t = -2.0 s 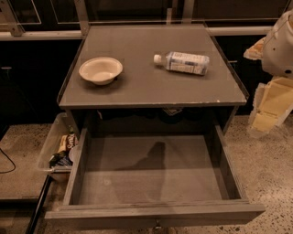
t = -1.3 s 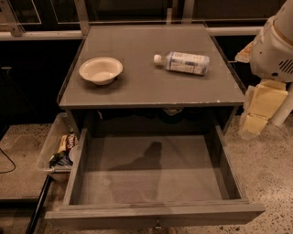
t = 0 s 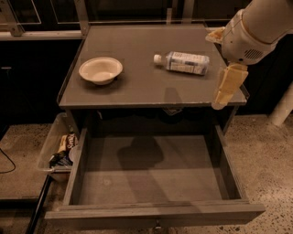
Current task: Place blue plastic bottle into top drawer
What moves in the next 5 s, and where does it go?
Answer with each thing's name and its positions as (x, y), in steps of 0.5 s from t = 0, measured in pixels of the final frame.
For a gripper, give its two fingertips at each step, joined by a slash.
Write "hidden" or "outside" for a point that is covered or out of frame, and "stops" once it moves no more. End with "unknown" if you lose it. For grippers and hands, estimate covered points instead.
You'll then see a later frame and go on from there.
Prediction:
robot gripper with yellow fingers: (217, 108)/(206, 38) (214, 102)/(206, 38) (211, 96)/(206, 37) (208, 90)/(206, 35) (205, 85)/(205, 33) (202, 85)/(206, 36) (197, 85)/(203, 39) (192, 85)/(197, 42) (188, 85)/(192, 46) (184, 79)/(188, 50) (183, 71)/(184, 56)

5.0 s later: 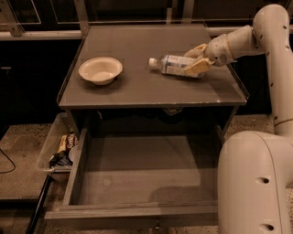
clear plastic bottle with blue and white label: (178, 66) (178, 67) (178, 68) (180, 68) (185, 68) (191, 68) (203, 70) (206, 110) (203, 132) (194, 142) (182, 146)
robot gripper with yellow fingers: (183, 71)/(184, 56) (184, 72)/(184, 57) (184, 72)/(184, 58) (186, 73)/(186, 58) (192, 75)/(192, 56) (197, 77)/(198, 55) (207, 82)/(211, 56) (212, 124)/(214, 98) (210, 145)/(211, 121) (200, 154)/(202, 131) (187, 158)/(189, 135)

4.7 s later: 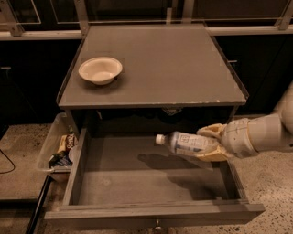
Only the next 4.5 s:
clear plastic bottle with blue and white label: (189, 144) (178, 147) (170, 151) (164, 155) (162, 158) (162, 162) (163, 164) stops
robot gripper with yellow fingers: (195, 156)/(197, 133) (183, 159)/(185, 136) (176, 162)/(177, 140) (170, 165)/(170, 144) (168, 168)/(168, 147) (168, 171)/(167, 150) (172, 179)/(170, 143) (180, 184)/(177, 129) (192, 177)/(189, 112) (206, 161)/(199, 93)

